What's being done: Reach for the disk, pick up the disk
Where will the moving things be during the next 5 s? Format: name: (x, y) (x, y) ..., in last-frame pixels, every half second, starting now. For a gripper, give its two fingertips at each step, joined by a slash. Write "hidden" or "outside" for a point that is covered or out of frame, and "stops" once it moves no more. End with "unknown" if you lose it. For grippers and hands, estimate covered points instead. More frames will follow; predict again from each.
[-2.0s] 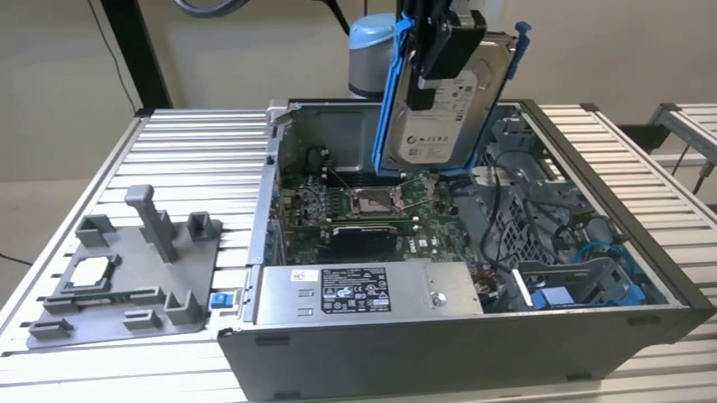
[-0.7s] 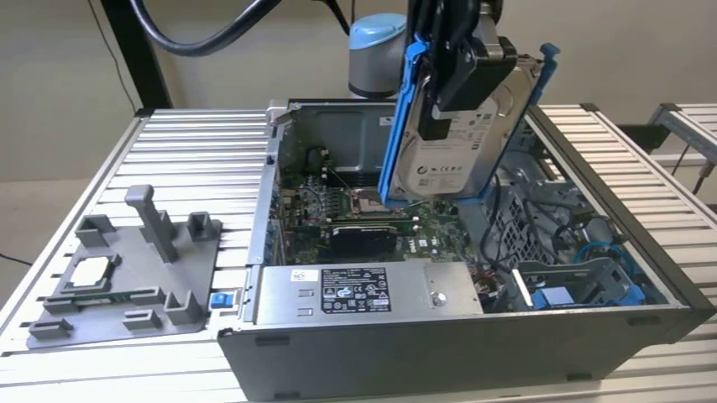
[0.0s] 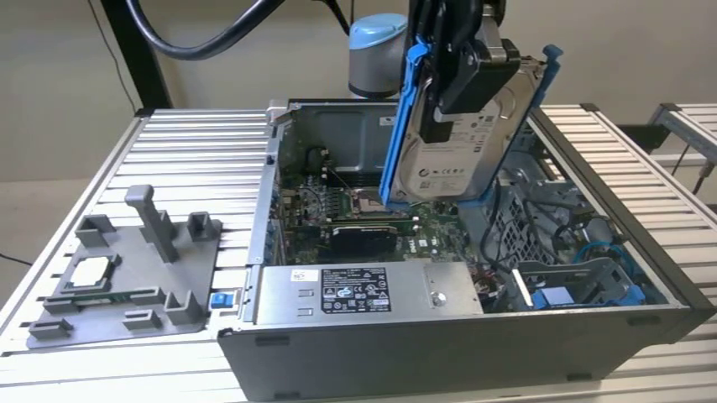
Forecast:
hard disk in blue caddy: (460, 134) (474, 135) (484, 140) (492, 145) (495, 149) (501, 153) (509, 156) (517, 160) (528, 164) (538, 169) (548, 174)
gripper: (428, 132)/(428, 132) (439, 134)/(439, 134) (451, 139)/(451, 139) (455, 146)/(455, 146) (457, 150)/(457, 150) (462, 155)/(462, 155) (471, 158)/(471, 158) (481, 161)/(481, 161) (490, 165)/(490, 165) (499, 169)/(499, 169) (509, 172)/(509, 172)

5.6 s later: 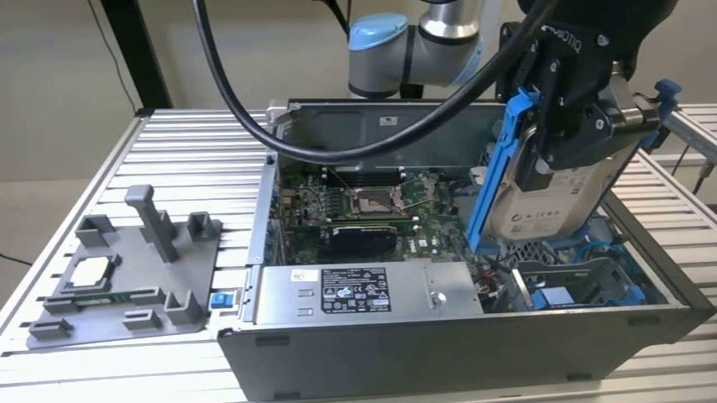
hard disk in blue caddy: (560, 179) (570, 182) (580, 184) (590, 186) (600, 190) (609, 194) (616, 198) (621, 204) (623, 208) stops
gripper: (522, 176)/(522, 176) (533, 178)/(533, 178) (544, 180)/(544, 180) (553, 182)/(553, 182) (564, 183)/(564, 183) (574, 186)/(574, 186) (581, 191)/(581, 191) (586, 196)/(586, 196) (588, 201)/(588, 201) stops

